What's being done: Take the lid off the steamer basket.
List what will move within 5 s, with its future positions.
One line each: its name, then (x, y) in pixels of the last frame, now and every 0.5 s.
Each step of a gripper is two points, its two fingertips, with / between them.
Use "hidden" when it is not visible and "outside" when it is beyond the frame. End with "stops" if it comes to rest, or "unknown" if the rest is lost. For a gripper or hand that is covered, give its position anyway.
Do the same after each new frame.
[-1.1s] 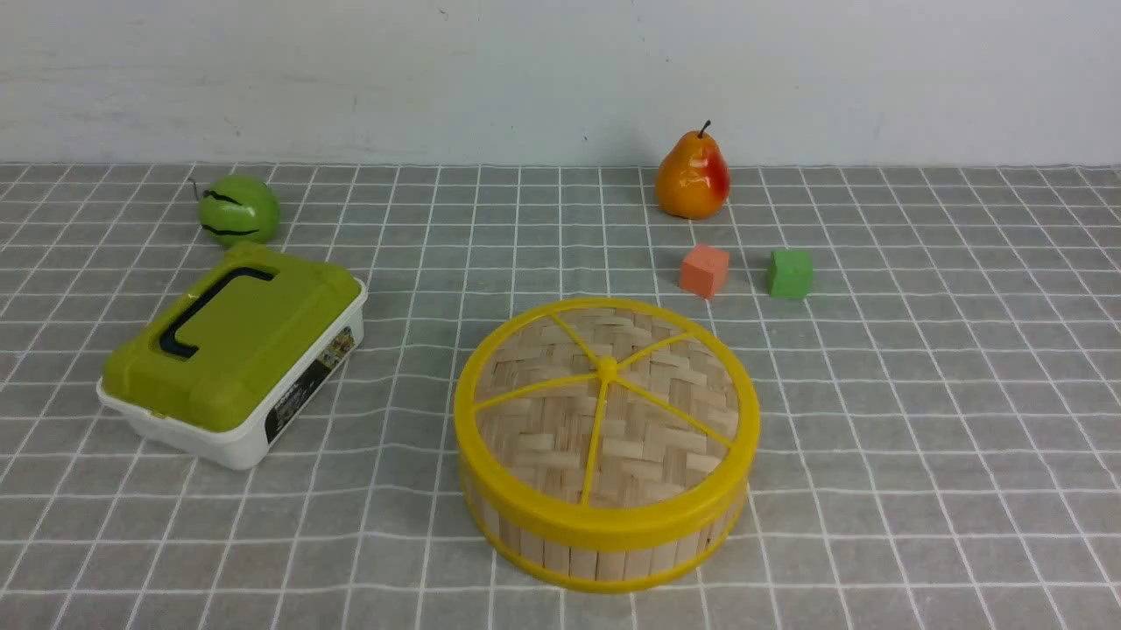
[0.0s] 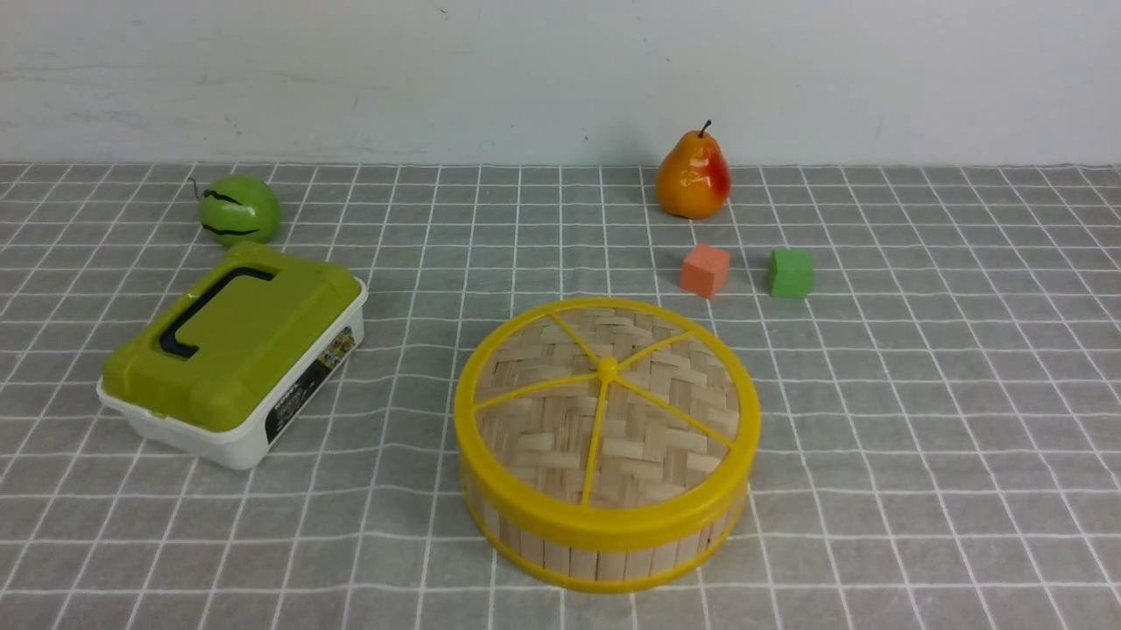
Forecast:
yellow-rimmed woven steamer lid: (608, 418) (608, 418) (608, 418) (608, 418) (608, 418) (608, 418) (608, 418) (608, 418) (608, 418) (608, 418) (605, 332)
robot's right gripper: outside outside outside outside outside outside (1103, 258)/(1107, 257) (715, 288)/(721, 284) (557, 356)/(609, 330) (564, 375)/(592, 361) (570, 284)/(581, 279)

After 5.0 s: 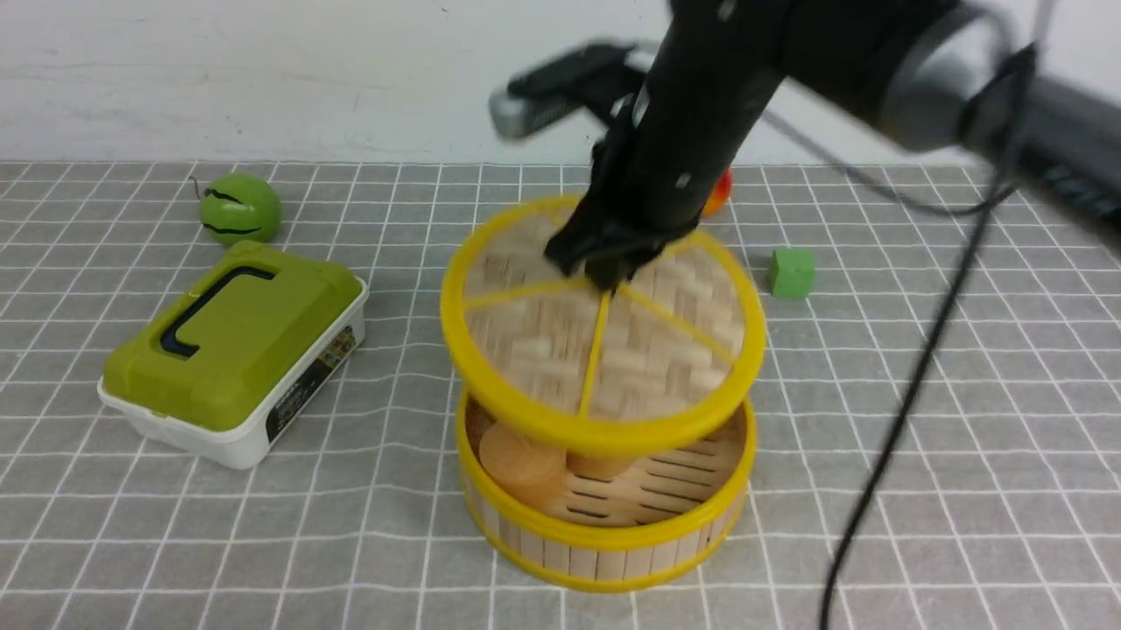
yellow-rimmed woven steamer lid: (604, 326) (899, 276) (957, 434) (930, 464) stops
robot's right gripper: (572, 273)/(584, 268) (923, 234)/(937, 231) (928, 371)/(941, 371) (904, 378)/(959, 378) (1103, 274)/outside outside outside outside outside outside outside

